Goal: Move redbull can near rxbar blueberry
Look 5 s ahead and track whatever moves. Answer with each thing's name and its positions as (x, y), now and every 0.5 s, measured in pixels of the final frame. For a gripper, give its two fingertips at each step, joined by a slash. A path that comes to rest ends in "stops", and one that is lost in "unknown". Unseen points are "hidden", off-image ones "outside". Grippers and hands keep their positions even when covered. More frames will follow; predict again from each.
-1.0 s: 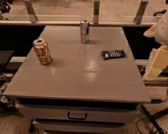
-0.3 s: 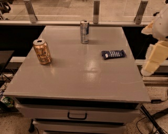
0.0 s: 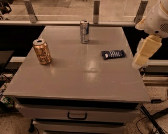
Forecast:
silver and blue Red Bull can: (85, 32) (85, 32) (85, 32) (85, 32) (85, 32) (85, 32) (85, 32) (85, 32) (86, 31) (93, 30) (102, 30)
robot gripper: (135, 66)/(136, 27) (119, 53)/(125, 25) (103, 45)/(110, 26) (90, 41)/(96, 25) (83, 39)/(89, 24) (78, 36)/(84, 23) (77, 33)/(82, 22) (79, 30)/(82, 23) (81, 28)/(84, 23) (89, 26)/(91, 21) (98, 26)/(100, 21)

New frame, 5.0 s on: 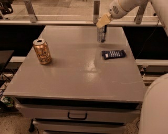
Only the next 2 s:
silver and blue Red Bull can: (102, 30) (107, 33) (110, 37) stops
robot gripper: (98, 26)/(100, 21) (103, 29)/(105, 24) (107, 33)/(109, 27) (107, 35)/(110, 28) (102, 37)/(109, 27)

